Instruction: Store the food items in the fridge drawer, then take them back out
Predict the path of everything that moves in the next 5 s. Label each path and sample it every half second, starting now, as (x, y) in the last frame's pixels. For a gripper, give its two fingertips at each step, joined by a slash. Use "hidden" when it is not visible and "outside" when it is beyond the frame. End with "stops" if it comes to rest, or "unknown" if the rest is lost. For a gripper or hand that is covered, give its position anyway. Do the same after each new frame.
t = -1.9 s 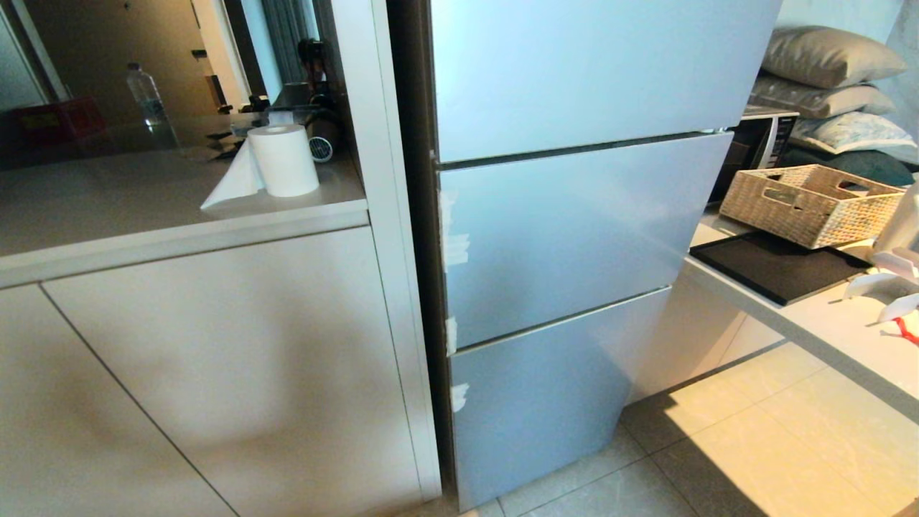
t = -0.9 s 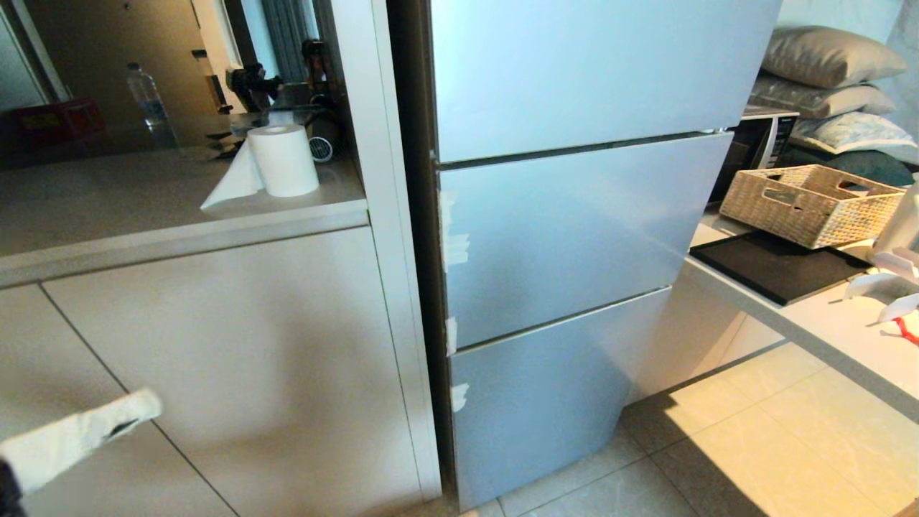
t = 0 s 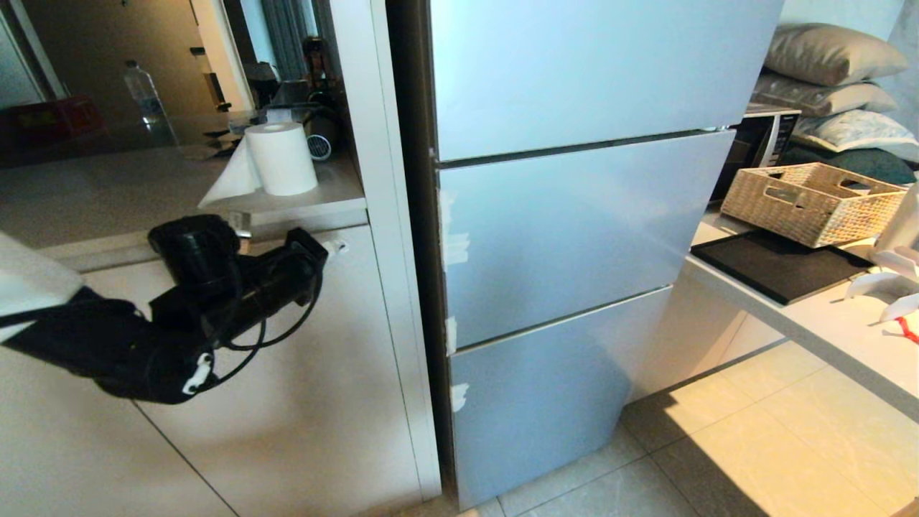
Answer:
silver fridge door: (574, 237) (574, 237) (574, 237) (574, 237) (574, 237) (577, 236) (583, 238) (587, 244) (612, 263) (769, 309) (820, 294)
left gripper: (345, 243)/(346, 251) (400, 241)/(401, 249) (435, 231)/(437, 238) (436, 231)/(438, 238) (435, 225)/(437, 233) (439, 225)/(440, 233) (448, 230)/(449, 237) (459, 243)/(461, 250) (520, 287)/(523, 296) (562, 341)/(568, 351) (473, 276)/(479, 287)

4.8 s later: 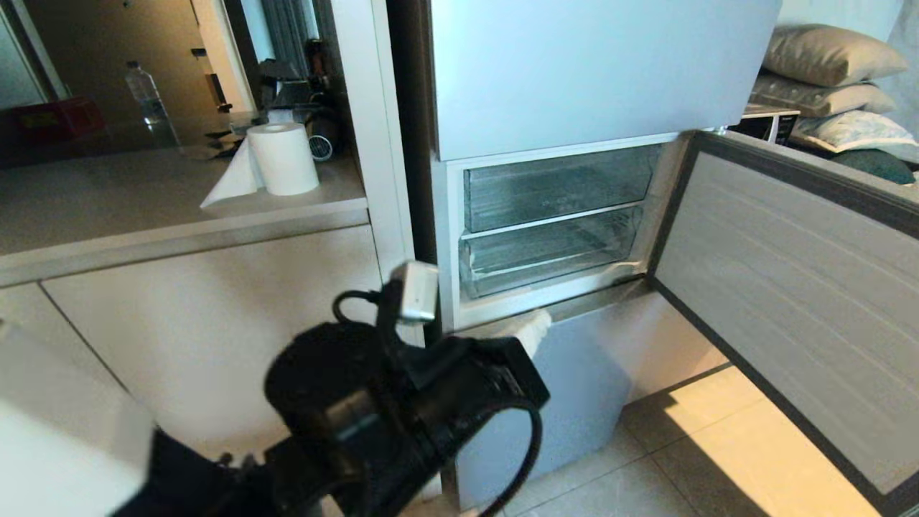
silver fridge door: (818, 297) (823, 290) (820, 293) (813, 301) (807, 309) (804, 311) (804, 311) (811, 305) (816, 299) (821, 294) (823, 290)
left gripper: (543, 312)/(549, 322) (370, 223)/(374, 236) outside outside outside outside outside outside outside outside outside

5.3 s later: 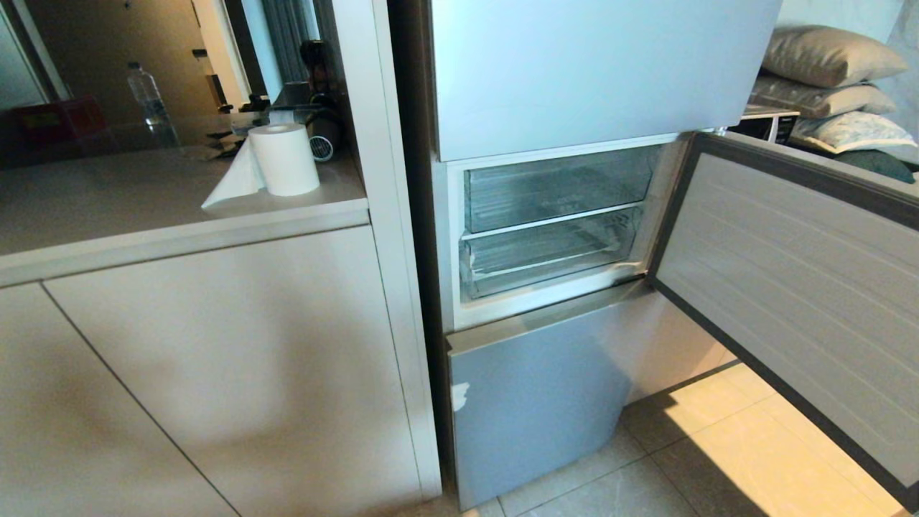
silver fridge door: (823, 290) (823, 290) (848, 304) (874, 320) (897, 333) stops
clear plastic fridge drawer: (551, 251) (551, 251) (610, 261) (673, 271) (728, 280) stops
right gripper: outside outside outside outside outside (762, 409)/(796, 406) (656, 326)/(667, 324) (626, 302)/(632, 299) (628, 299)/(634, 297) (619, 287)/(625, 284) (611, 276)/(617, 274)

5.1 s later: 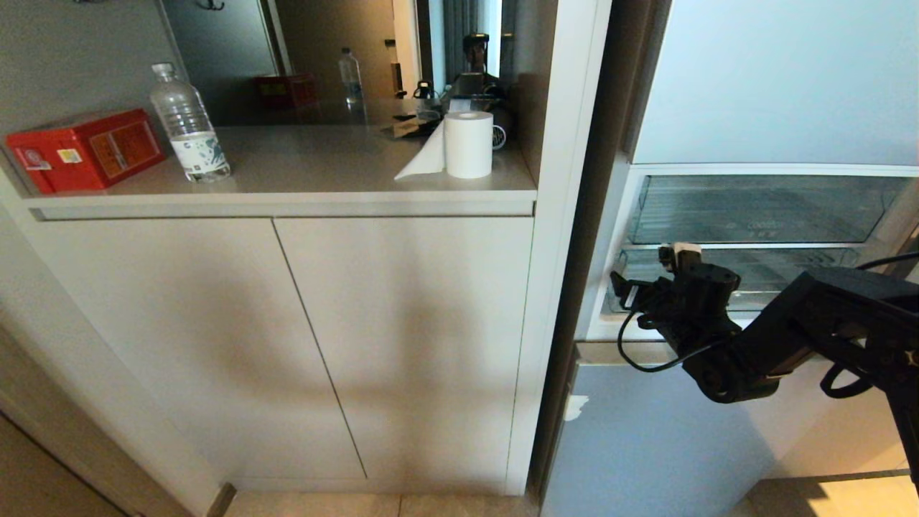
clear plastic fridge drawer: (728, 280) (728, 280) (728, 280) (728, 280) (728, 280) (730, 282) (740, 290) (747, 295) stops
right gripper: (610, 274)/(616, 273) (610, 270)/(616, 267) (610, 270)/(616, 267) (614, 268)/(620, 265) (618, 270)/(624, 267) (623, 276)/(628, 273) (642, 301)/(647, 298) (664, 330)/(669, 326) (676, 315)/(680, 311) (669, 279)/(673, 275) (648, 266)/(650, 261)

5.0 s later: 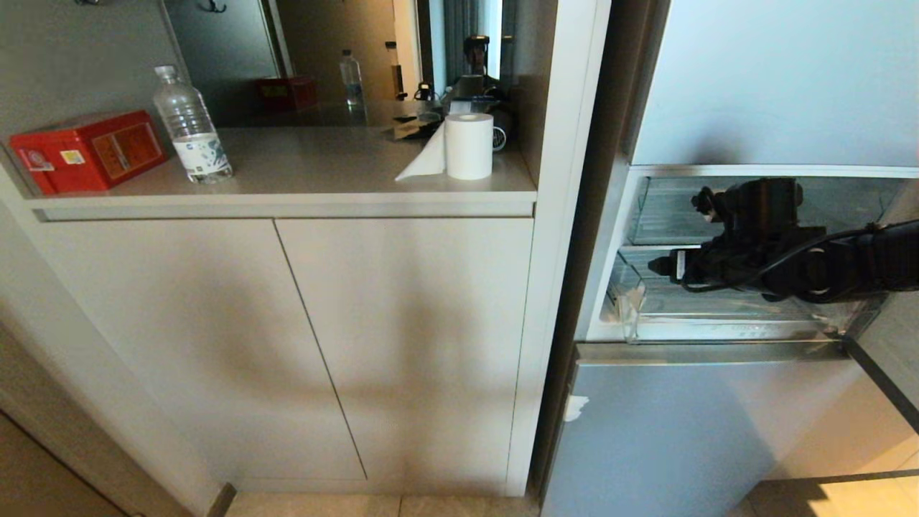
silver fridge door: (897, 333) (897, 333) (897, 333) (897, 333) (897, 333) (897, 333) (897, 333) (897, 333) (897, 333) (882, 311) (845, 286)
clear plastic fridge drawer: (747, 296) (747, 296) (755, 306) (775, 333) (780, 340) (780, 340) (780, 340) (780, 340) (780, 340) (743, 331) (641, 308)
right gripper: (648, 266)/(650, 261) (653, 271)/(656, 267) (675, 290)/(678, 286) (699, 316)/(702, 311) (730, 313)/(733, 308) (768, 289)/(771, 284) outside outside outside outside outside

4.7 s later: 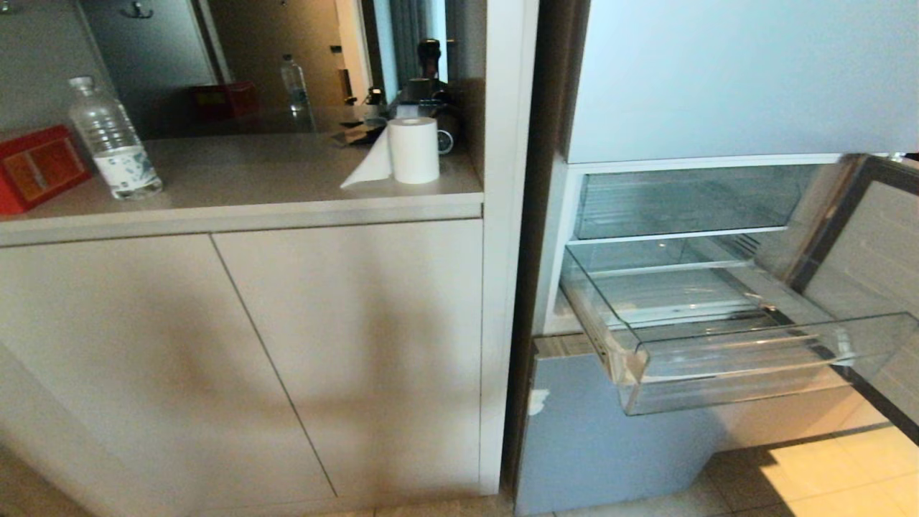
silver fridge door: (870, 293) (822, 280) (760, 264) stops
clear plastic fridge drawer: (714, 323) (583, 297) (517, 293) stops

